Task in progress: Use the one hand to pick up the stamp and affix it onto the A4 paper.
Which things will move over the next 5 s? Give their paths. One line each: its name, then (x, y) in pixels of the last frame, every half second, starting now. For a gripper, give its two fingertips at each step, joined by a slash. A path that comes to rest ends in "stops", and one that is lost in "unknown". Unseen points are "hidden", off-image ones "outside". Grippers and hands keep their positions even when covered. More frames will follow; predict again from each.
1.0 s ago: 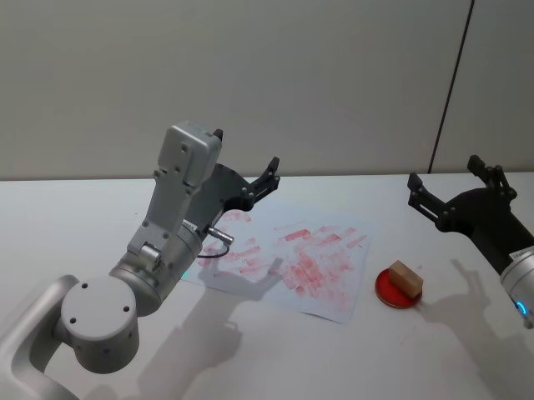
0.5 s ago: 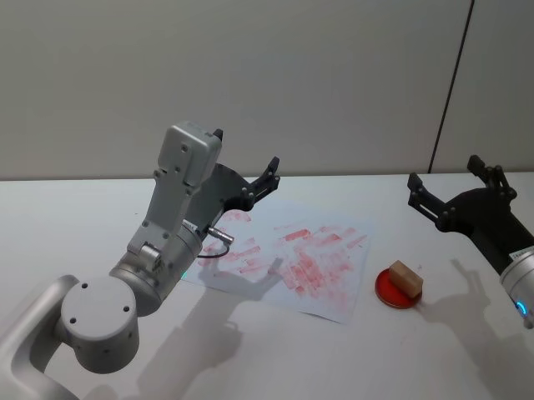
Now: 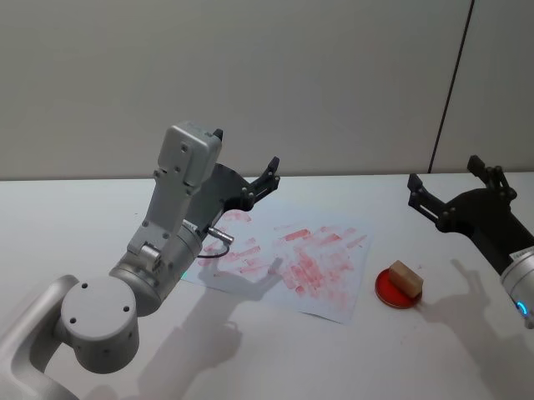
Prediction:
wooden block stamp: (406, 279) (406, 279) (406, 279) (406, 279) (406, 279) (406, 279) (403, 279) (385, 277) (348, 272) (310, 268) (293, 273)
robot's right gripper: (415, 179)/(471, 162) (430, 205)/(483, 186) (430, 256)/(477, 233) (412, 284)/(455, 258) (390, 290)/(431, 263) (384, 286)/(413, 266) (391, 280)/(402, 273) (387, 266)/(396, 259) (333, 234)/(342, 227) (293, 258)/(302, 251) (286, 276)/(294, 269)

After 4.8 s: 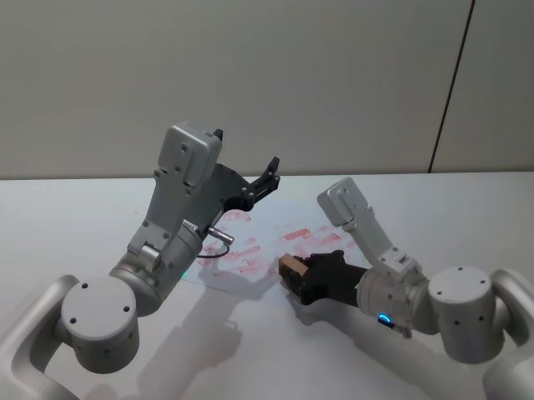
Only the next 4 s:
wooden block stamp: (294, 270) (293, 277) (293, 260) (332, 259) (371, 258) (410, 257) (412, 277) (398, 279) (397, 280)
robot's right gripper: (285, 270)/(294, 263) (287, 279)/(295, 272) (285, 260)/(294, 254) (313, 217)/(322, 211) (377, 239)/(386, 233) (400, 256)/(410, 250) (404, 276)/(413, 271) (387, 276)/(401, 267) (373, 281)/(405, 259)

